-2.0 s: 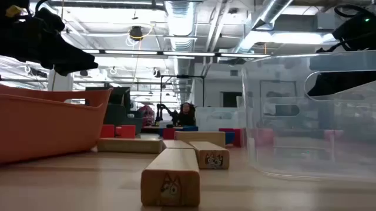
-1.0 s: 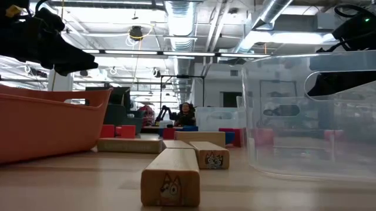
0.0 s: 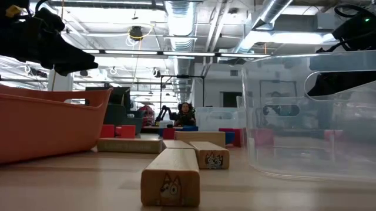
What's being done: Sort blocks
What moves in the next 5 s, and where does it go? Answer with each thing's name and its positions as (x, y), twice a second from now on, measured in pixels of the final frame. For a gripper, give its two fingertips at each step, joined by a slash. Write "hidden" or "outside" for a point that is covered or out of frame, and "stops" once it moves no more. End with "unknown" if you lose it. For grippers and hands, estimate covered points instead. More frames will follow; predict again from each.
red block 1: (263, 135) (263, 135) (263, 135) (263, 135) (263, 135) (263, 135) (263, 135) (263, 135) (261, 128) (236, 100) (214, 102)
robot's left gripper: (96, 69)/(93, 65) (98, 60)/(96, 51) (99, 56)/(98, 45) (98, 49)/(97, 40) (101, 48)/(103, 41) (112, 46)/(116, 40) (108, 51)/(112, 46) (108, 51)/(112, 46) (108, 51)/(112, 46) (109, 52)/(113, 47) (109, 53)/(112, 49)
robot's right gripper: (295, 108)/(296, 110) (294, 106)/(295, 108) (279, 67)/(279, 72) (261, 64)/(262, 67) (261, 98)/(266, 100) (254, 125)/(265, 124) (242, 133)/(255, 132) (249, 137)/(260, 136) (260, 140)/(263, 139) (230, 89)/(231, 93) (214, 105)/(215, 105)

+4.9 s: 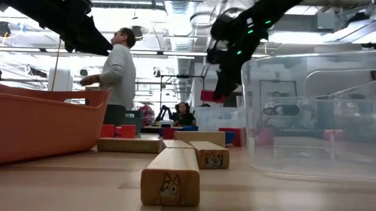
red block 1: (213, 97) (220, 124) (222, 130) stops
red block 2: (230, 136) (230, 136) (230, 136) (230, 136) (230, 136) (230, 136) (230, 136) (231, 136) (232, 136) (203, 91) (213, 107)
robot's left gripper: (109, 53)/(112, 48) (105, 61)/(108, 58) (107, 73)/(109, 68) (105, 69)/(107, 64) (108, 66)/(110, 61) (110, 64)/(110, 60) (106, 65)/(104, 60) (101, 60)/(98, 54) (100, 61)/(97, 55) (99, 62)/(96, 56) (94, 66)/(91, 59)
robot's right gripper: (214, 101)/(216, 102) (217, 117)/(220, 117) (211, 78)/(213, 80) (210, 84)/(211, 88) (225, 107)/(228, 111) (228, 110)/(232, 113) (224, 122)/(226, 122) (231, 139)/(232, 136) (231, 139)/(231, 137) (195, 88)/(197, 89) (208, 96)/(210, 96)

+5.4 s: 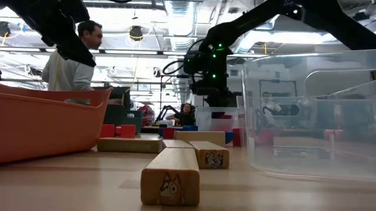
red block 3: (334, 136) (334, 136) (334, 136) (334, 136) (334, 136) (331, 136) (328, 136) (323, 135) (287, 110) (219, 79) (213, 98)
robot's right gripper: (216, 122)/(219, 121) (217, 91)/(222, 90) (282, 106)/(289, 103) (313, 122)/(322, 117) (322, 130)/(330, 124) (333, 140)/(342, 134) (328, 141)/(334, 137) (319, 139)/(322, 137) (273, 100)/(277, 101) (211, 76)/(213, 79) (208, 99)/(210, 100)

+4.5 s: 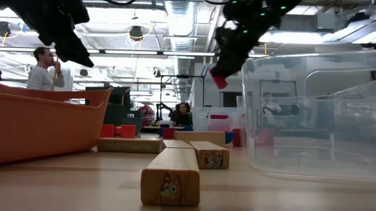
red block 3: (219, 79) (213, 98) (213, 109) (213, 120) (213, 128) stops
orange plastic basket: (50, 123) (50, 123) (50, 123) (50, 123) (50, 123) (50, 123) (50, 123) (50, 123) (48, 116) (48, 116) (49, 122)
robot's left gripper: (93, 64)/(89, 56) (91, 66)/(87, 58) (91, 67)/(88, 60) (89, 70)/(86, 64) (93, 70)/(88, 65) (65, 93)/(59, 89) (45, 103)/(43, 101) (39, 114)/(36, 116) (42, 124)/(38, 127) (42, 128)/(40, 129) (58, 101)/(57, 100)
robot's right gripper: (211, 76)/(213, 79) (208, 99)/(210, 100) (214, 109)/(217, 109) (211, 93)/(216, 94) (206, 64)/(209, 67) (207, 53)/(211, 55) (203, 49)/(207, 52) (201, 45)/(205, 48) stops

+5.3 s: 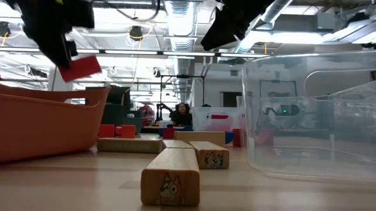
red block 5: (106, 132) (106, 132) (106, 132) (106, 132) (106, 132) (106, 132) (106, 132) (111, 132) (120, 132) (123, 132) (123, 132)
robot's left gripper: (71, 73)/(68, 68) (39, 54)/(28, 46) (3, 86)/outside (12, 93)/outside (94, 66)/(78, 59) (74, 77)/(61, 74) (33, 84)/(20, 83) (10, 105)/outside (20, 114)/outside (25, 119)/outside (26, 124)/outside
robot's right gripper: (201, 45)/(205, 48) (204, 51)/(209, 54) (205, 50)/(210, 53) (207, 51)/(211, 54) (222, 55)/(226, 57) (247, 64)/(251, 63) (246, 56)/(250, 56) (241, 52)/(246, 53) stops

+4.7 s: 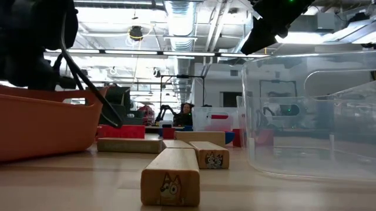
red block 6: (103, 132) (103, 132) (103, 132) (103, 132) (103, 132) (103, 132) (110, 115) (122, 86) (13, 37) (6, 99) (6, 101)
robot's left gripper: (21, 121)/outside (27, 123)/outside (60, 98)/(35, 100) (114, 101)/(101, 101) (113, 114)/(94, 111) (111, 126)/(90, 125) (101, 140)/(90, 140) (123, 89)/(116, 89) (17, 55)/outside (26, 94)/outside (89, 74)/(73, 69)
robot's right gripper: (241, 51)/(245, 52) (240, 51)/(245, 52) (239, 50)/(244, 51) (238, 48)/(242, 49) (238, 48)/(243, 49) (238, 48)/(242, 49) (238, 48)/(242, 49) (238, 48)/(242, 49) (237, 51)/(242, 52) (234, 46)/(239, 48) (234, 46)/(239, 48)

